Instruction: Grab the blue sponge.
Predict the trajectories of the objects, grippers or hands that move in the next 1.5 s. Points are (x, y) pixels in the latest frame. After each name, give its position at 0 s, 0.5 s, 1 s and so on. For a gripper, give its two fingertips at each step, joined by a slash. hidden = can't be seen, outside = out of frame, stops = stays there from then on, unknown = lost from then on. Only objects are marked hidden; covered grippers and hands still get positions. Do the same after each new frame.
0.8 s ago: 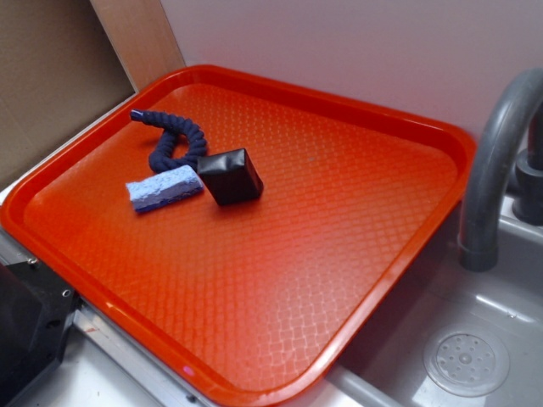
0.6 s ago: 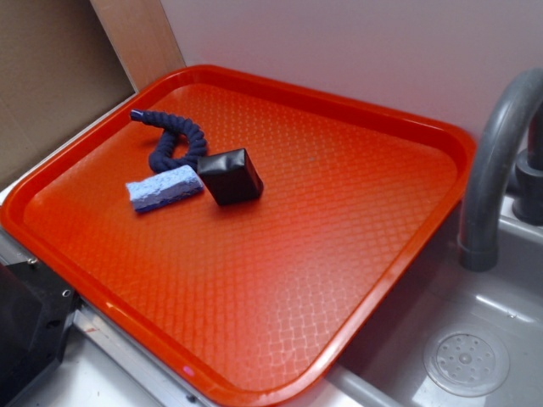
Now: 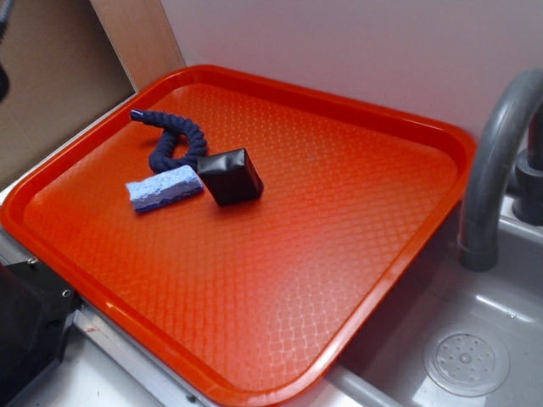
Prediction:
robot's right gripper: outside/(5, 73) (72, 100)/(92, 125) (120, 146)/(144, 179) (145, 173)/(167, 209)

